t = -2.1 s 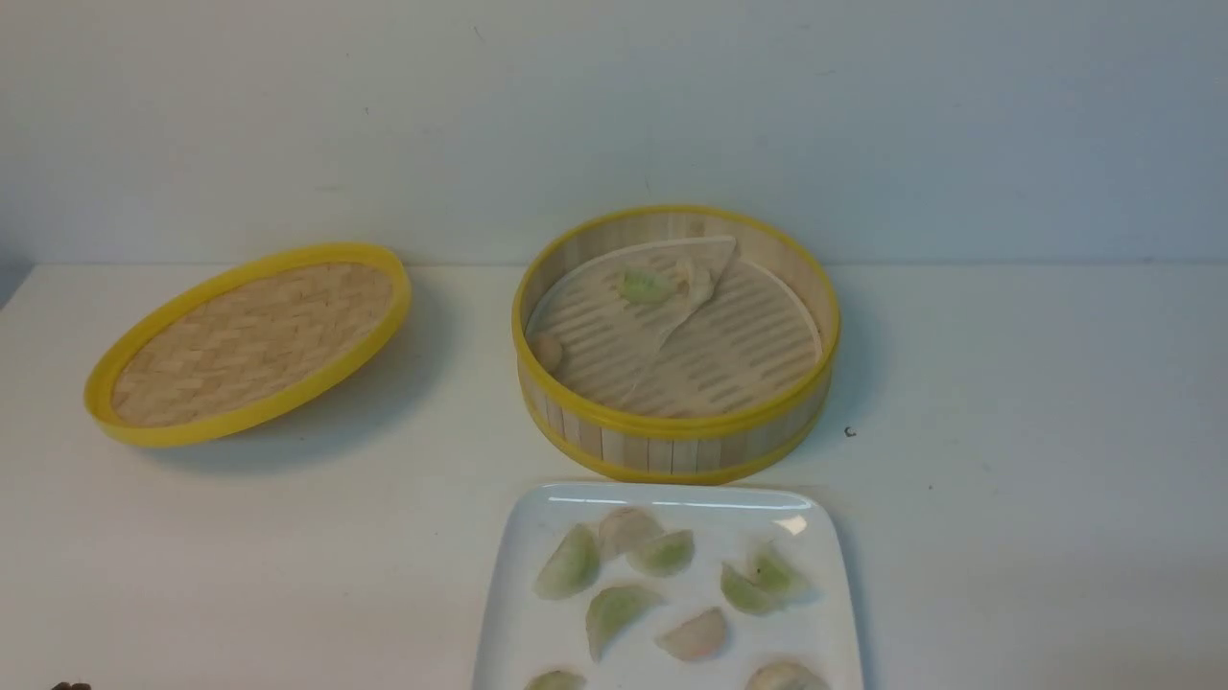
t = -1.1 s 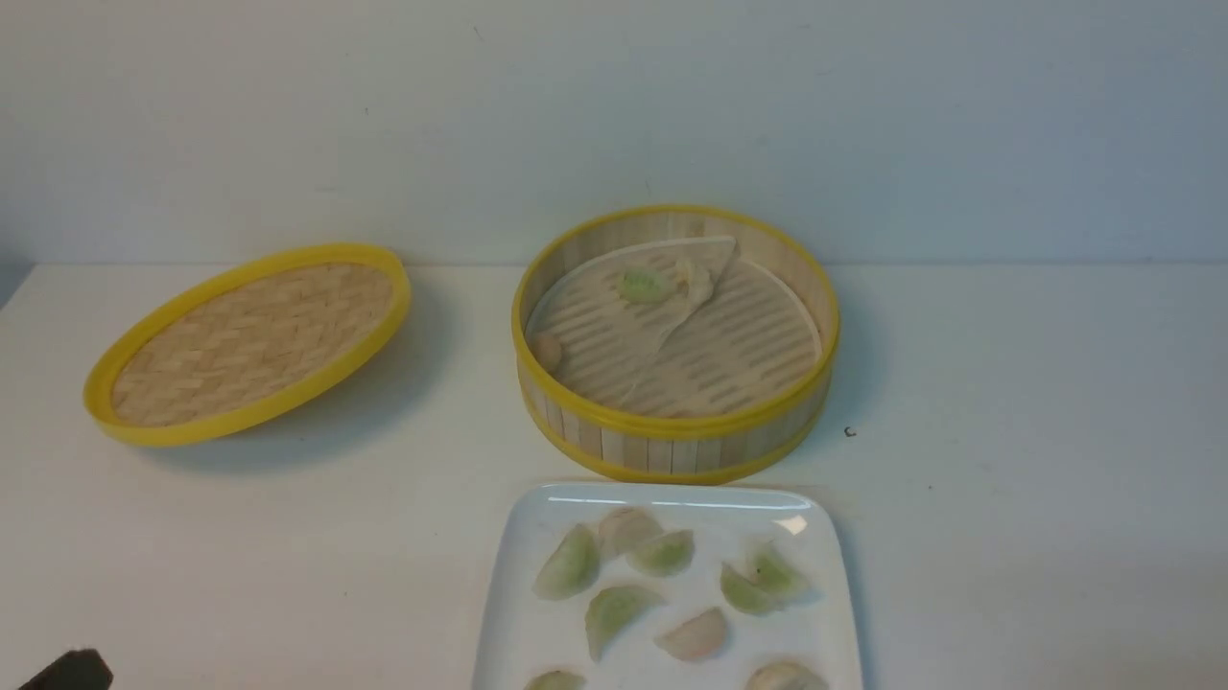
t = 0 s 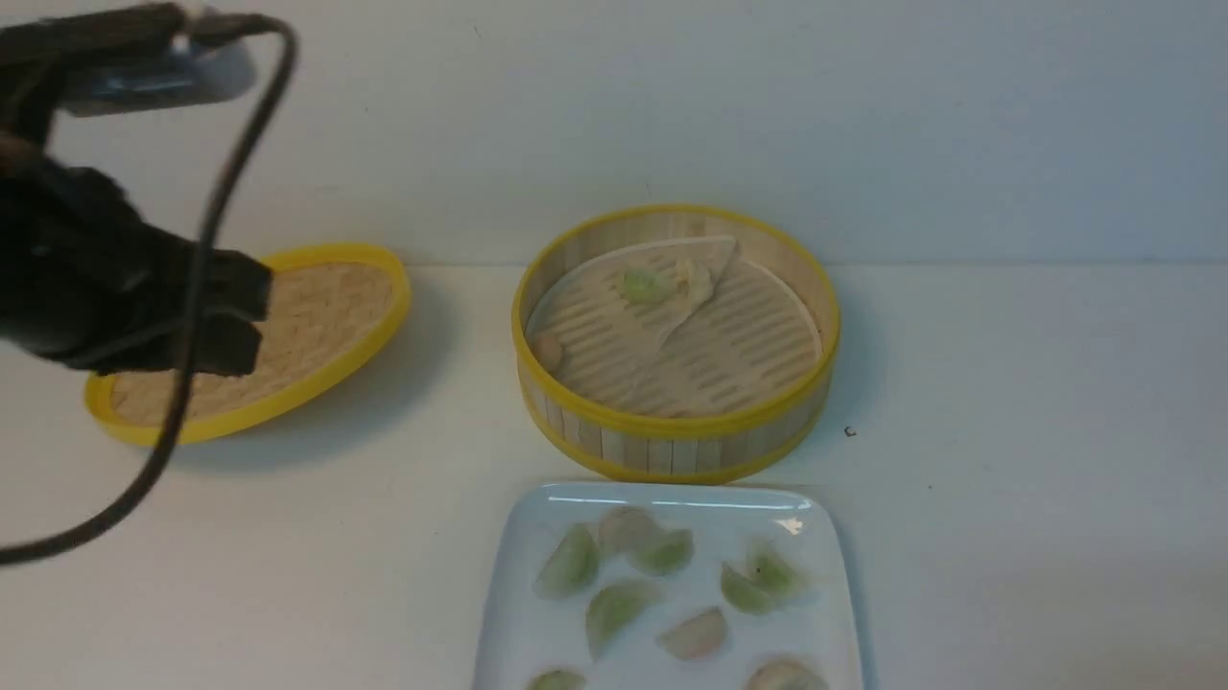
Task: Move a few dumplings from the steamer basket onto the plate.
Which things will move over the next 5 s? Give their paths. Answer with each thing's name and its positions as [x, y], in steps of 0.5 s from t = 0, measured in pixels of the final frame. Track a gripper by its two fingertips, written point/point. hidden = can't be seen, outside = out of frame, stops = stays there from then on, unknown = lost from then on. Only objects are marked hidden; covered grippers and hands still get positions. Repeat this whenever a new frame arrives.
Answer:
pink dumpling: [549, 353] [549, 353] [549, 353] [544, 356] [539, 360] [538, 362] [539, 362] [538, 362] [537, 362] [532, 302] [516, 402]
robot's left gripper: [240, 354]/[240, 354] [517, 291]/[517, 291] [549, 303]/[569, 316] [540, 318]/[578, 347] [536, 334]/[560, 353] [581, 306]/[581, 306] [553, 317]/[567, 328] [531, 340]/[566, 370] [529, 342]/[555, 365] [533, 294]/[556, 313] [548, 192]/[575, 211]

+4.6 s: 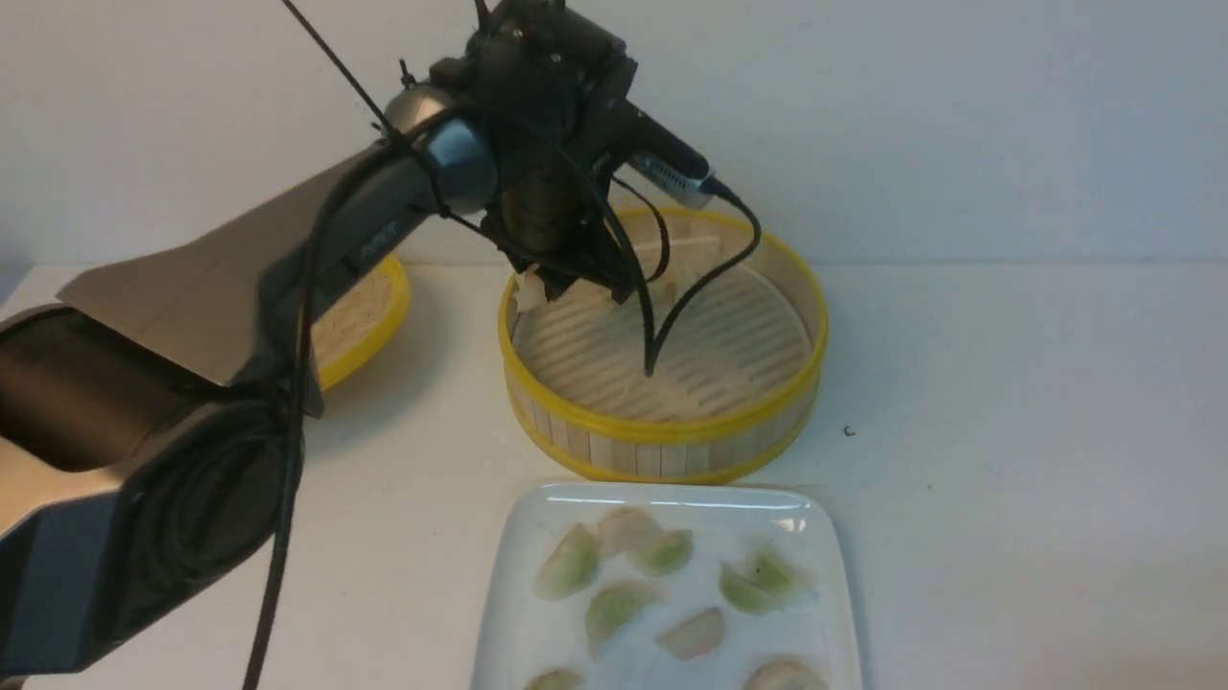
pink dumpling: [531, 289] [512, 430] [493, 570] [516, 616] [533, 634] stops
robot's left gripper: [530, 264]/[554, 284] [551, 197]/[580, 216] [490, 526]/[519, 545] [523, 579]/[551, 599] [516, 588]/[572, 626] [607, 300]/[610, 302] [636, 262]/[642, 264] [625, 265]/[658, 287] [616, 251]/[647, 276] [616, 255]/[646, 282] [616, 271]/[643, 295]

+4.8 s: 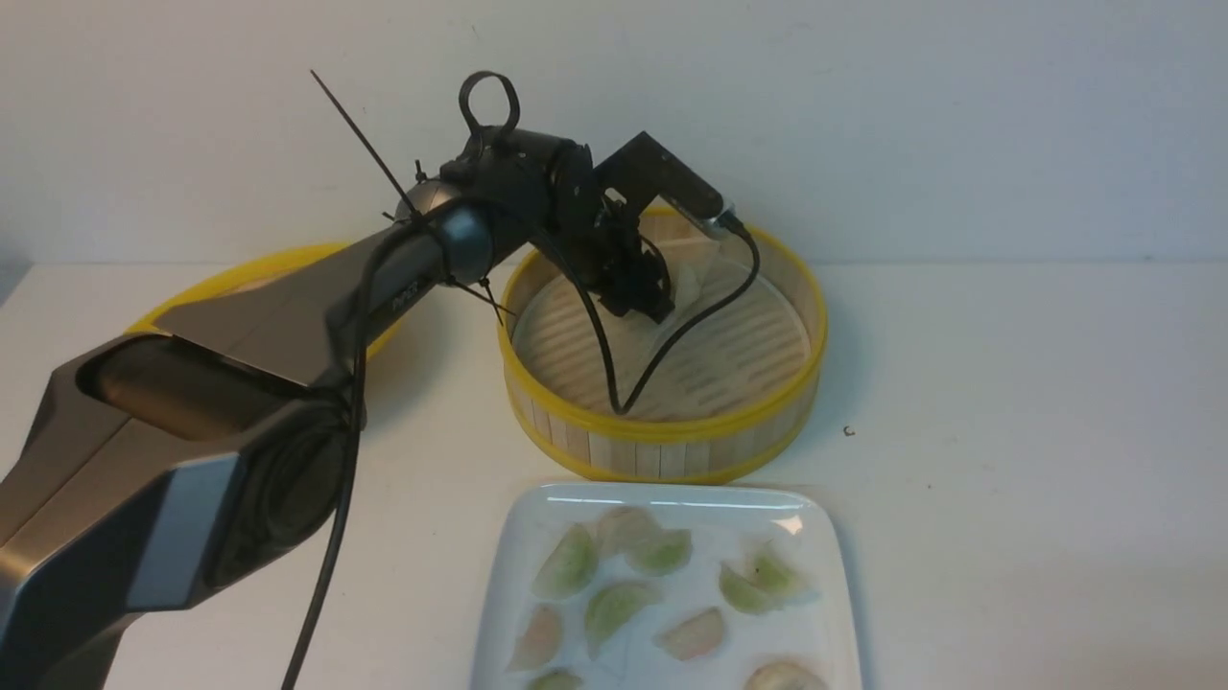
green dumpling: hidden hidden [637, 295] [640, 300] hidden hidden hidden [578, 314] [560, 280] [586, 571] [624, 660]
robot's left gripper: [615, 270]/[644, 297] [608, 285]/[623, 299] [613, 245]/[615, 246] [614, 257]/[650, 294] [653, 254]/[694, 287] [647, 280]/[677, 307] [619, 288]/[629, 297] [597, 289]/[607, 297] [583, 243]/[596, 250] [565, 536]/[577, 545] [685, 630]/[697, 642]

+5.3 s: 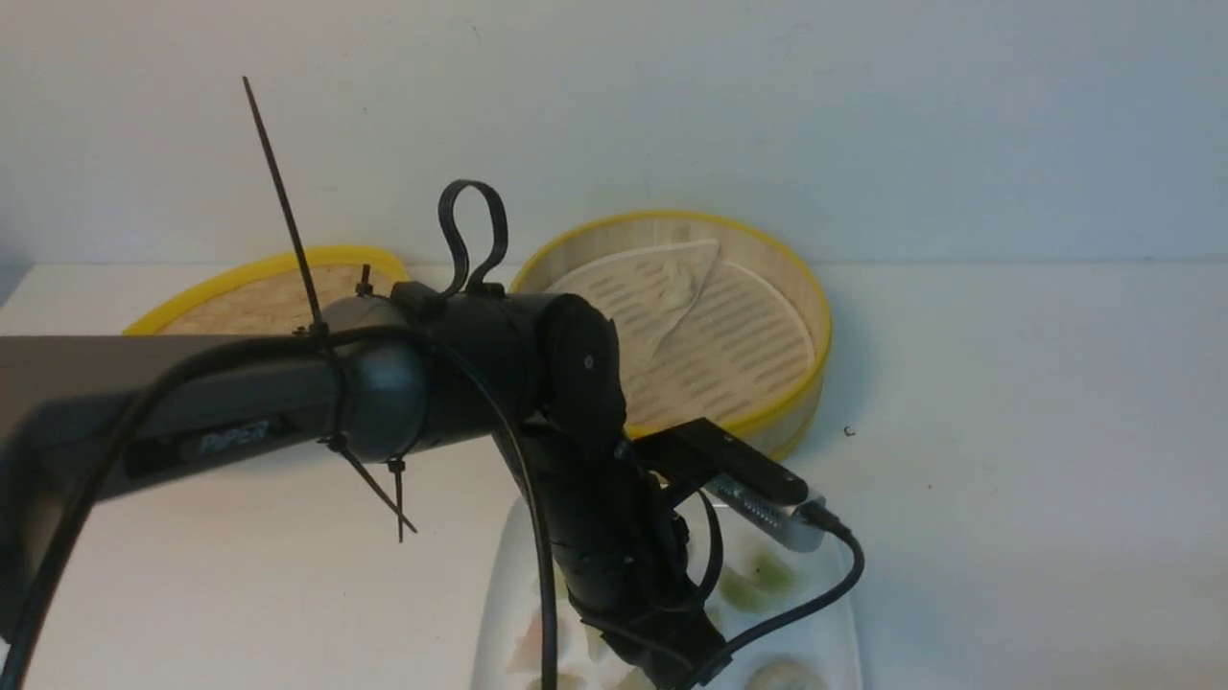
green dumpling: [647, 680] [664, 680] stops
robot's left gripper: [663, 658]/[674, 670] [649, 609]/[690, 649] [613, 436]/[613, 436] [411, 319]/[411, 319] [89, 441]/[89, 441] [92, 483]/[92, 483] [69, 657]/[69, 657] outside outside stops

